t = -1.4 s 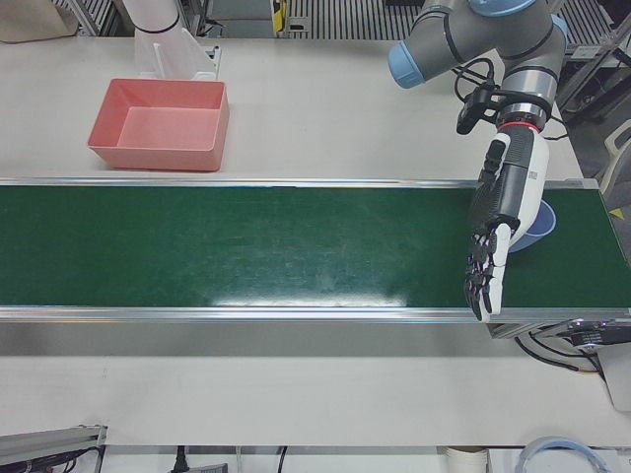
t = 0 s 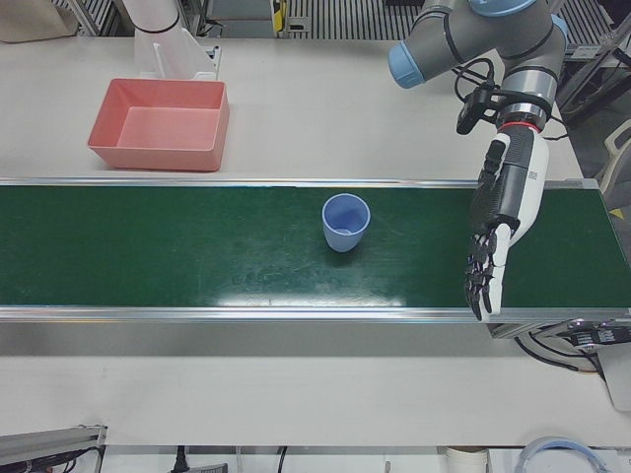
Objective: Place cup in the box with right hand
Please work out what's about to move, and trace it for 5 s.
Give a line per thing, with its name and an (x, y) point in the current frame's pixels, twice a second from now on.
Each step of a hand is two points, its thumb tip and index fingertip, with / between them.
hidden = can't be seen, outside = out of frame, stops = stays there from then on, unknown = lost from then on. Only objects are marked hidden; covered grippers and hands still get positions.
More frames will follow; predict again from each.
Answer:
blue plastic cup: (345, 222) (280, 221) (215, 221) (150, 221) (84, 221) hidden hidden hidden hidden hidden hidden

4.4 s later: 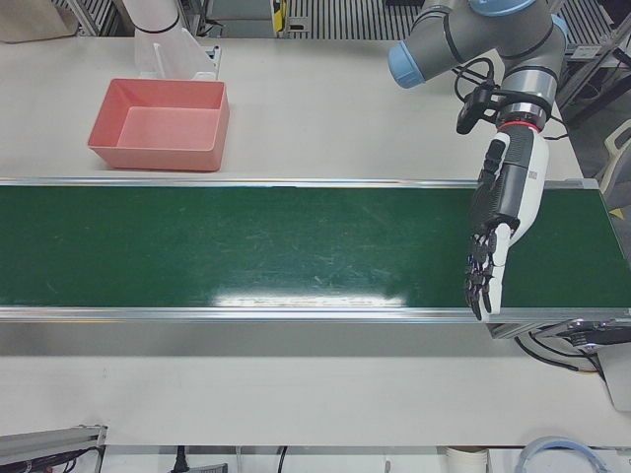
blue plastic cup: hidden hidden hidden hidden hidden (20, 60) (81, 74) (128, 120) (134, 111) stops
left robot hand: outside outside outside outside outside (44, 56)/(53, 74) (84, 39)/(104, 69) (72, 9)/(105, 70) (21, 14)/(44, 78) outside outside

